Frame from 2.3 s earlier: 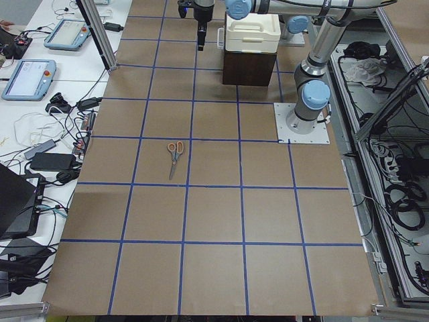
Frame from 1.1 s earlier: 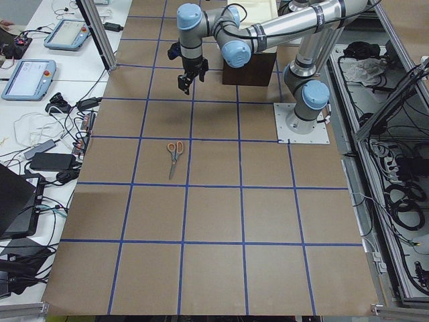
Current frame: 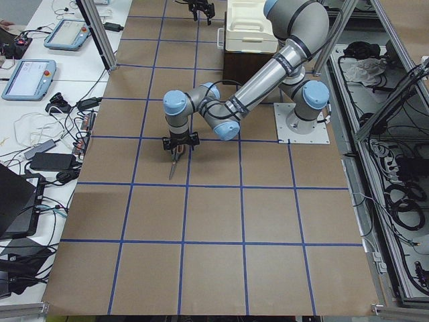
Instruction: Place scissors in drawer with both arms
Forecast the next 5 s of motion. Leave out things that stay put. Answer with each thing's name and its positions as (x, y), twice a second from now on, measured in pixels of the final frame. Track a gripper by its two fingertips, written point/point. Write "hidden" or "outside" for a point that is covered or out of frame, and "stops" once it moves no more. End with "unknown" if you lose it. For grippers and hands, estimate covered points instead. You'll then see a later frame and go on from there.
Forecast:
robot's left gripper: (174, 153)/(193, 149) (171, 159)/(188, 158) (170, 160)/(184, 161) (169, 158)/(184, 160) (172, 159)/(183, 161) (174, 160)/(181, 160) (172, 157)/(178, 158) (174, 152)/(174, 152) (173, 154)/(178, 155) (169, 155)/(182, 156) (171, 158)/(182, 159)
robot's right gripper: (210, 26)/(198, 23) (213, 31)/(200, 30) (213, 28)/(199, 31) (215, 30)/(201, 36) (217, 33)/(204, 40) (219, 36)/(206, 44) (221, 37)/(209, 45) stops

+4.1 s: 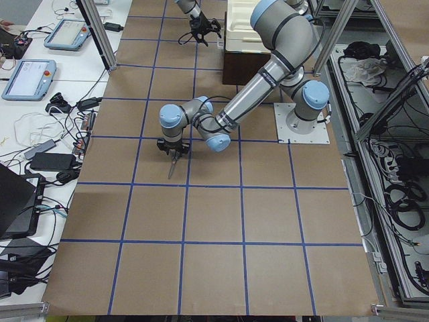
orange-handled scissors: (174, 158) (174, 158) (174, 158) (173, 157) (171, 156) (170, 151) (171, 139) (171, 127) (172, 117) (172, 113) (172, 109)
wooden drawer with white handle: (239, 44) (239, 44) (239, 44) (236, 44) (233, 44) (230, 44) (226, 44) (223, 44) (220, 44) (218, 44) (216, 44)
robot's left gripper: (171, 154)/(180, 155) (169, 156)/(182, 157) (170, 158)/(181, 159) (173, 159)/(179, 159) (172, 158)/(178, 158) (168, 149)/(174, 150) (168, 138)/(174, 139) (169, 128)/(175, 129) (171, 117)/(177, 118) (172, 112)/(178, 113) (172, 110)/(178, 111)
robot's right gripper: (222, 39)/(210, 46) (222, 39)/(211, 46) (221, 40)/(210, 46) (218, 40)/(207, 46) (214, 42)/(203, 48) (211, 43)/(200, 48) (208, 43)/(198, 49) (205, 43)/(194, 48) (202, 42)/(191, 47) (200, 42)/(189, 47) (197, 42)/(186, 47)

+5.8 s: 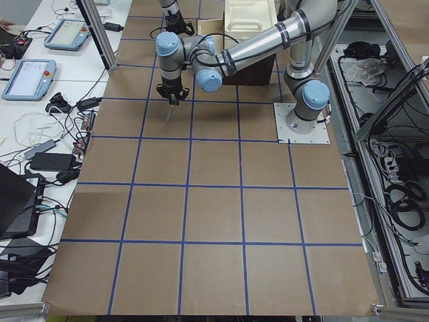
orange-handled scissors: (173, 103) (173, 102) (173, 101) (175, 94) (178, 81) (182, 67) (189, 56) (197, 45) (208, 35) (212, 37) (213, 40)
robot's left gripper: (172, 104)/(178, 105) (172, 103)/(178, 104) (173, 102)/(179, 103) (173, 101)/(179, 102) (175, 89)/(182, 89) (180, 71)/(186, 71) (187, 58)/(193, 57) (197, 46)/(202, 45) (205, 39)/(210, 39) (209, 40)/(215, 40) (211, 43)/(216, 43)
robot's right gripper: (194, 44)/(182, 48) (192, 44)/(180, 48) (192, 42)/(179, 46) (192, 40)/(178, 44) (189, 32)/(174, 35) (192, 15)/(176, 15) outside outside outside outside outside

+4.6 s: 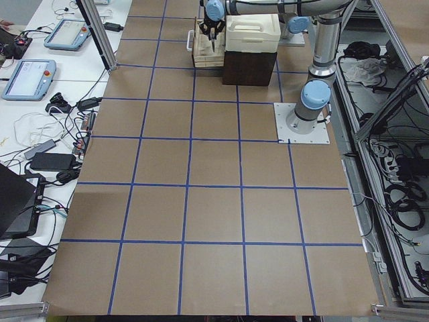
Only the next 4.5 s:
robot's left gripper: (210, 41)/(215, 40) (211, 44)/(216, 43) (212, 44)/(217, 43) (205, 41)/(217, 39) (190, 38)/(202, 35) (183, 46)/(194, 41) (190, 49)/(196, 39) (198, 49)/(200, 36) stops

